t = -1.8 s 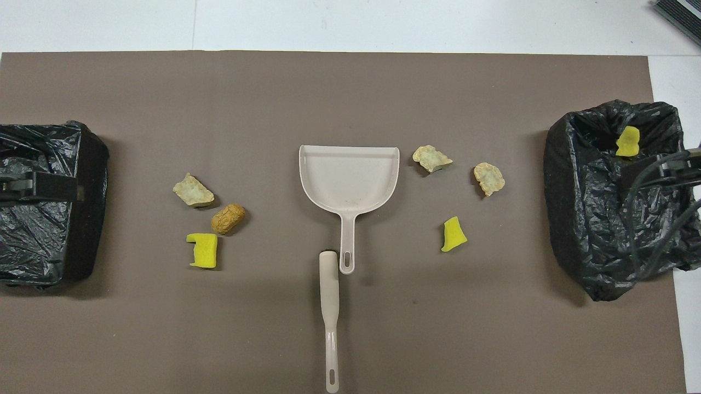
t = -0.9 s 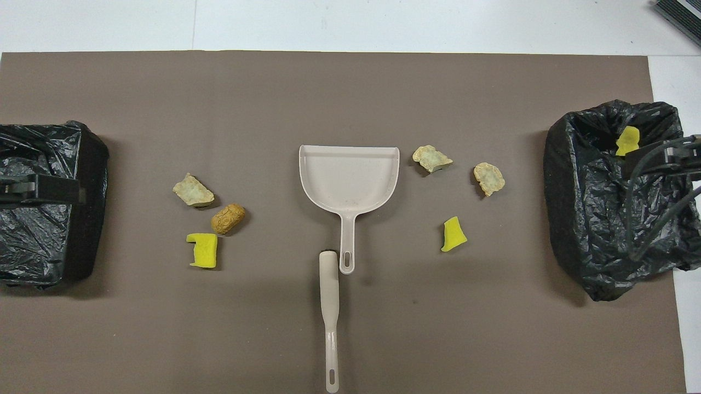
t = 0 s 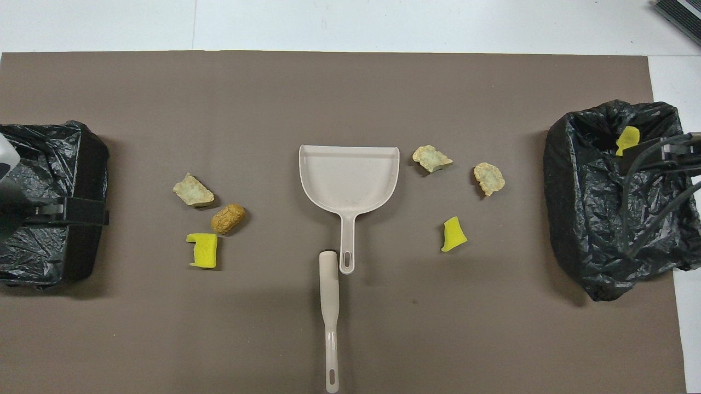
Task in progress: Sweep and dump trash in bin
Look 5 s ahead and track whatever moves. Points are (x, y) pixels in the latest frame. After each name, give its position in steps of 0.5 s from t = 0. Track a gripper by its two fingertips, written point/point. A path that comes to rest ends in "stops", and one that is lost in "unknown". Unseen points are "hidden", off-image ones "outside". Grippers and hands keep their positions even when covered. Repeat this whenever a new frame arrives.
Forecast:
beige dustpan: (348, 190) (348, 190) (348, 190) (348, 190) (348, 190) (348, 190) (348, 190) (348, 190) (348, 190) (359, 186) (377, 174)
beige hand brush: (330, 317) (330, 317) (330, 317) (330, 317) (330, 317) (330, 317) (330, 317) (330, 317) (324, 317) (295, 319) (235, 281)
robot's left gripper: (102, 217)/(39, 221) (137, 235)/(77, 234) (213, 248)/(160, 248) (298, 301)/(250, 299) (342, 328)/(297, 326) (353, 336)/(308, 334) (354, 334)/(312, 333) (348, 342)/(316, 340) (330, 349)/(318, 349) (291, 356)/(279, 354) (248, 335)/(235, 334)
robot's right gripper: (688, 169)/(623, 168) (662, 169)/(600, 171) (592, 165)/(535, 168) (541, 160)/(489, 161) (494, 165)/(445, 167) (451, 172)/(403, 173) (407, 192)/(361, 191) (378, 218)/(338, 218) (361, 240)/(328, 243) (362, 239)/(349, 239) (395, 234)/(381, 236)

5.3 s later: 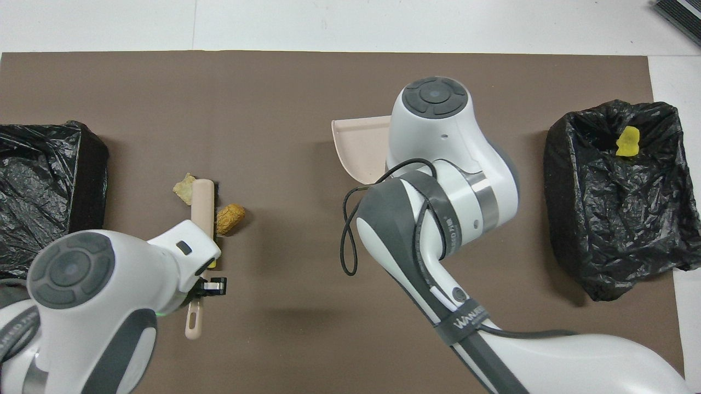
beige dustpan: (387, 166) (392, 154) (376, 150) (372, 175) (369, 221) (368, 255) (367, 257) (362, 258) (357, 257) (354, 256) (352, 255)
beige hand brush: (199, 254) (139, 217) (151, 223) (169, 233) (171, 226) (172, 222) (212, 239) (269, 263) (289, 266) (246, 250) (190, 265)
yellow L-shaped scrap: (203, 250) (203, 250) (203, 250) (203, 250) (204, 250) (205, 251) (209, 253) hidden (226, 270) hidden (226, 270)
brown nugget: (228, 218) (228, 218) (228, 218) (228, 218) (228, 218) (228, 218) (246, 226) (297, 247) (314, 256) stops
pale angular chunk: (193, 192) (193, 192) (193, 192) (201, 193) (209, 192) (214, 192) (247, 199) (311, 218) (329, 219) stops
robot's left gripper: (206, 287)/(192, 287) (141, 248)/(129, 249) (155, 255)/(143, 255) (171, 263)/(160, 264) (173, 253)/(161, 253) (172, 254)/(161, 254) (211, 269)/(200, 267) (274, 294)/(264, 291) (295, 301)/(284, 299) (252, 264)/(241, 265) (191, 296)/(179, 300)
robot's right gripper: (409, 222)/(394, 224) (417, 216)/(401, 218) (422, 210)/(408, 218) (434, 217)/(425, 229) (443, 249)/(437, 263) (431, 258)/(429, 272) (427, 256)/(426, 270) (422, 255)/(421, 269) (416, 253)/(415, 267) stops

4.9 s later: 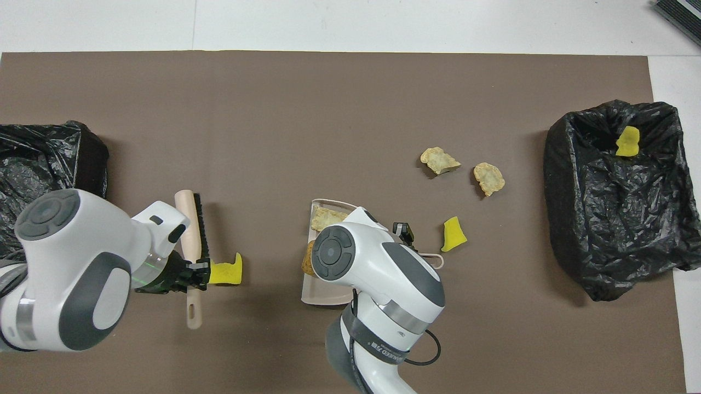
beige dustpan: (352, 255) (352, 255) (352, 255) (350, 253) (347, 248) (352, 242) stops
beige hand brush: (193, 254) (185, 294) (236, 289) (285, 280) (304, 276) (295, 260) (280, 252) (258, 250) (267, 255) (283, 272) (290, 279)
yellow L-shaped scrap: (226, 270) (227, 270) (259, 259) (303, 243) (319, 232) (316, 224) (301, 216) (300, 215) (309, 221) (319, 225) (326, 226)
brown nugget: (312, 257) (312, 257) (313, 258) (314, 258) hidden hidden hidden (342, 245) (346, 252) (345, 249) (345, 246)
pale angular chunk: (328, 218) (328, 218) (328, 218) (330, 216) (336, 210) (342, 205) stops
robot's left gripper: (203, 283)/(191, 287) (197, 322)/(185, 327) (253, 313)/(242, 316) (309, 313)/(298, 314) (315, 305)/(304, 307) (307, 290)/(295, 292) (292, 284)/(280, 286) (264, 280)/(253, 281) (277, 283)/(266, 283) (294, 302)/(283, 301) (292, 312)/(281, 311)
robot's right gripper: (413, 251)/(412, 265) (413, 251)/(412, 265) (413, 251)/(412, 265) (412, 251)/(411, 265) (408, 245)/(407, 259) (413, 241)/(412, 254) (413, 235)/(411, 249) (411, 239)/(409, 253) (416, 248)/(414, 262) stops

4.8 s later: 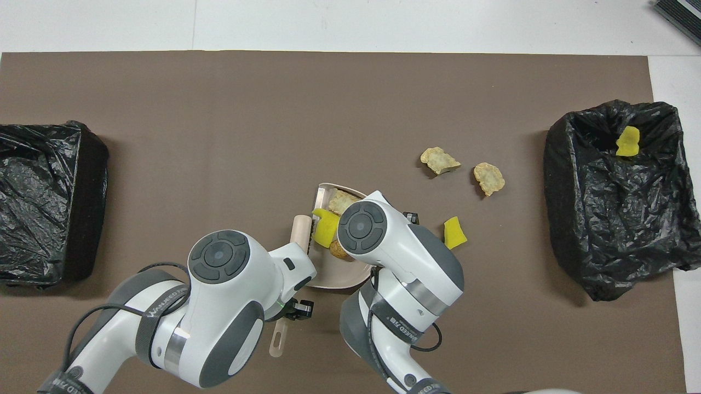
beige dustpan: (354, 240) (356, 237) (378, 215) (411, 194) (483, 187) (551, 192) (622, 198) (671, 205) (684, 223) (694, 230) hidden
beige hand brush: (291, 281) (288, 275) (292, 277) (299, 282) (316, 298) stops
yellow L-shaped scrap: (325, 228) (327, 224) (349, 201) (381, 179) (449, 175) (515, 181) (587, 187) (638, 195) (638, 216) (625, 220) (621, 220)
brown nugget: (345, 247) (346, 244) (370, 222) (404, 200) (477, 195) (546, 199) (619, 205) (671, 212) (670, 223) (647, 214) (635, 212)
pale angular chunk: (345, 202) (347, 200) (372, 177) (406, 155) (473, 147) (536, 151) (607, 157) (659, 165) (670, 185) (681, 192) (676, 193)
robot's left gripper: (292, 312)/(281, 310) (292, 307)/(280, 306) (290, 304)/(277, 305) (309, 312)/(297, 314) (327, 326)/(316, 328) (328, 327)/(317, 329) (326, 327)/(315, 328) (336, 316)/(308, 319) (297, 253)/(254, 264) (219, 212)/(171, 224) (157, 200)/(103, 208)
robot's right gripper: (415, 244)/(413, 257) (415, 242)/(413, 256) (429, 221)/(426, 234) (480, 203)/(477, 218) (566, 189)/(566, 205) (636, 188)/(638, 205) outside outside outside outside outside

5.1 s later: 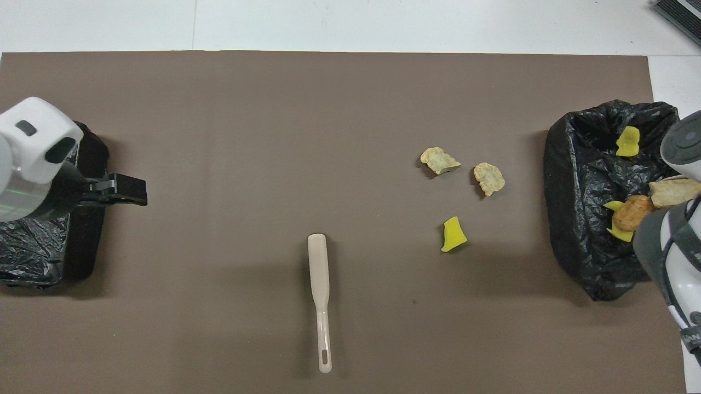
beige dustpan: hidden hidden hidden (645, 189) (580, 159) (531, 110) (495, 93) (449, 104) (395, 115) (356, 139) (336, 149)
yellow L-shaped scrap: (620, 220) hidden hidden hidden (646, 233) stops
pale angular chunk: (675, 193) (668, 200) (664, 205) hidden hidden (665, 211) stops
robot's left gripper: (139, 198)/(83, 206) (89, 200)/(23, 210) (77, 201)/(10, 208) stops
robot's right gripper: outside outside outside outside (682, 175)/(673, 192) (596, 164)/(582, 176) (521, 170)/(504, 174) (471, 185)/(456, 186) (412, 184)/(397, 184) (353, 199)/(340, 198) (339, 206)/(324, 205)

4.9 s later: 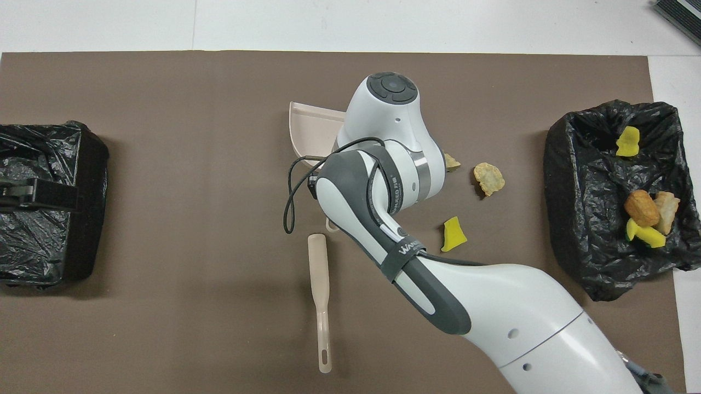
beige dustpan: (336, 149) (334, 155) (333, 156) (333, 156) (333, 156) (333, 156) (333, 156) (330, 149) (313, 121) (293, 122) (269, 127)
robot's left gripper: (75, 204)/(8, 206) (74, 202)/(8, 204) (96, 167)/(33, 167) (147, 162)/(87, 162) (275, 163)/(226, 166) (329, 186)/(286, 184) (351, 214)/(311, 213) (332, 206)/(318, 206) (295, 179)/(282, 173) (253, 177)/(242, 168) (211, 172)/(201, 160)
robot's right gripper: (340, 206)/(326, 204) (354, 197)/(313, 194) (409, 159)/(363, 157) (462, 168)/(410, 164) (461, 231)/(414, 235) (461, 273)/(416, 285) (406, 315)/(360, 325) (357, 325)/(313, 331) (343, 320)/(303, 323) (340, 319)/(310, 321) (333, 320)/(322, 321)

